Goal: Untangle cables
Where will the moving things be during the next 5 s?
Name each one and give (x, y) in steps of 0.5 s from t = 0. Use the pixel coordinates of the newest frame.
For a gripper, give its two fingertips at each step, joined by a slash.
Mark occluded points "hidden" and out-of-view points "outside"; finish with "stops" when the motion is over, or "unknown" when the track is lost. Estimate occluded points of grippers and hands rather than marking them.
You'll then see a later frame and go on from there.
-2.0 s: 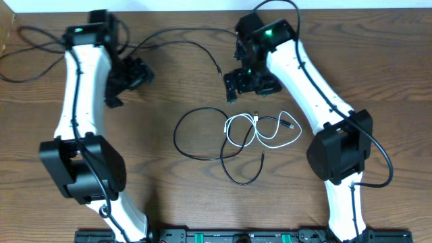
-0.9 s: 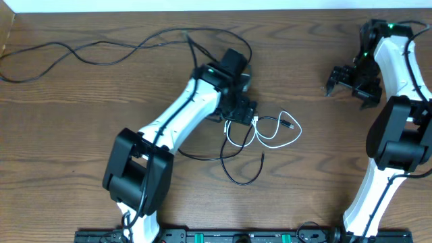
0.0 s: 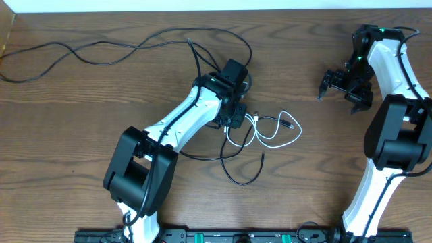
white cable: (262, 131) (262, 131) (278, 106) (280, 84) (250, 72) (208, 63) (165, 55) (126, 53) (160, 51) (144, 128) (140, 133)
short black cable: (225, 142) (225, 142) (225, 141) (225, 145) (226, 151) stops
robot's left gripper: (231, 119)/(239, 121) (231, 120)/(239, 123) (251, 105)/(252, 106) (263, 62)/(265, 63) (233, 21)/(234, 21) (206, 21)/(208, 21) (150, 13)/(152, 13) (108, 21)/(109, 20) (148, 35)/(149, 35) (116, 112)/(134, 99) (119, 111)/(141, 102)
robot's right gripper: (320, 97)/(350, 110) (314, 97)/(344, 109) (314, 97)/(344, 110) (305, 98)/(335, 108) (301, 97)/(330, 107) (300, 96)/(329, 106) (296, 96)/(326, 104) (293, 95)/(323, 104) (277, 98)/(305, 102) (273, 98)/(301, 100) (273, 98)/(301, 100)

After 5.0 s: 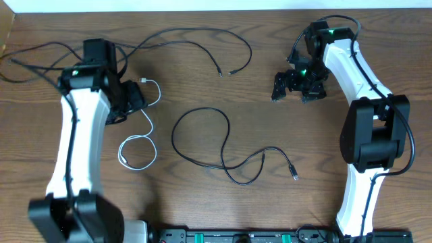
white cable: (140, 133) (140, 133) (140, 133) (140, 133) (140, 133) (140, 133) (140, 133) (140, 133) (140, 133) (140, 133) (148, 110)
robot's left gripper: (119, 111)/(141, 102) (138, 110)/(154, 104) (140, 108)/(150, 104) (141, 111)/(151, 107) (135, 109)/(145, 105) (140, 112)/(148, 108) (139, 110)/(146, 107) (139, 110)/(145, 107) (139, 109)/(146, 106) (142, 109)/(144, 108) (154, 80)/(155, 79)

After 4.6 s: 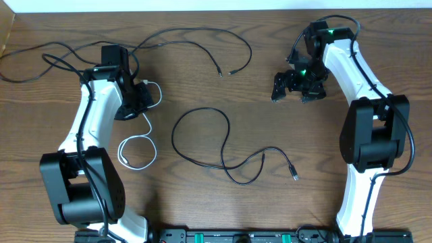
white cable: (140, 133) (149, 104) (158, 75) (159, 74) (115, 81) (79, 101) (47, 111) (46, 109) (49, 108) (58, 108) (57, 106)
robot's left gripper: (142, 108)/(143, 108) (155, 67)/(156, 66) (146, 23)/(147, 23) (143, 31)/(144, 31) (77, 48)/(78, 47) (38, 80)/(38, 79) (28, 84)/(29, 84) (40, 93)/(44, 90) (53, 99)/(54, 98) (48, 87)/(53, 74) (35, 88)/(47, 73)

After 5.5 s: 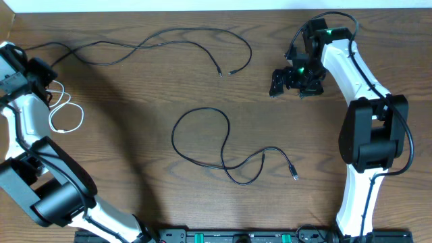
short black cable: (226, 151) (226, 151) (226, 151) (226, 151) (226, 151) (226, 151) (226, 151) (227, 146) (209, 134) (218, 134) (195, 103)
robot's left gripper: (35, 69)/(36, 68) (34, 108)/(35, 107) (32, 51)/(44, 42) (141, 100)/(159, 87) (158, 120)/(180, 116) (165, 130)/(184, 127) (168, 129)/(182, 127) (174, 133)/(175, 132) (153, 117)/(154, 117) (170, 115)/(171, 115) (169, 79)/(170, 79)
robot's right gripper: (271, 93)/(298, 95) (271, 94)/(298, 96) (271, 94)/(298, 96) (260, 98)/(287, 98) (259, 97)/(286, 98) (259, 96)/(286, 98) (258, 96)/(286, 97) (258, 95)/(286, 97) (258, 94)/(285, 96) (258, 93)/(285, 94) (248, 93)/(271, 96)

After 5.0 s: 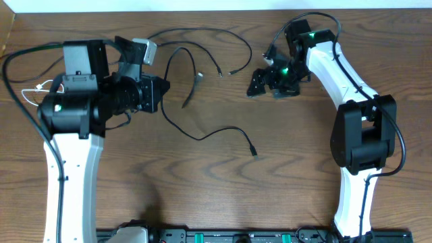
short black cable: (195, 103) (200, 101) (206, 108) (197, 118) (215, 123) (217, 128) (215, 129) (215, 129) (215, 129) (215, 130) (218, 132)
robot's left gripper: (169, 79)/(170, 79) (179, 72)/(180, 72) (187, 69)/(187, 69) (167, 78)/(168, 78) (156, 71)/(158, 71) (152, 73)/(165, 71) (156, 78)/(182, 84) (172, 72)/(192, 81) (175, 80)/(192, 88) (178, 80)/(189, 85) (183, 84)/(184, 85)
robot's right gripper: (248, 93)/(271, 96) (223, 85)/(233, 86) (194, 88)/(199, 88) (224, 101)/(224, 101) (250, 100)/(250, 100) (239, 105)/(239, 105) (237, 104)/(237, 104) (237, 103)/(237, 103) (233, 103)/(233, 103) stops

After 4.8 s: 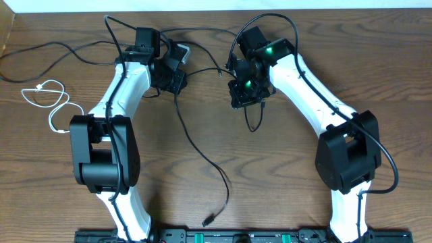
short black cable: (215, 130) (209, 121) (196, 109) (199, 116) (200, 118) (192, 122) (178, 124) (177, 123) (176, 123) (172, 123) (163, 124)
robot's left gripper: (182, 82)/(185, 83) (179, 80)/(180, 80) (151, 78)/(153, 78) (155, 89)/(156, 89) (164, 86)/(165, 86) (145, 82)/(146, 82) (129, 81)/(130, 80) (127, 78)/(128, 77) (127, 78)/(128, 77) (123, 76)/(124, 75) (101, 78)/(102, 77)
robot's right gripper: (233, 105)/(233, 105) (234, 109)/(236, 109) (232, 107)/(236, 106) (206, 81)/(230, 70) (206, 75)/(213, 72) (220, 92)/(220, 92) (228, 117)/(228, 117) (208, 103)/(232, 96) (189, 110)/(204, 101) (203, 107)/(203, 107) (218, 122)/(218, 122)

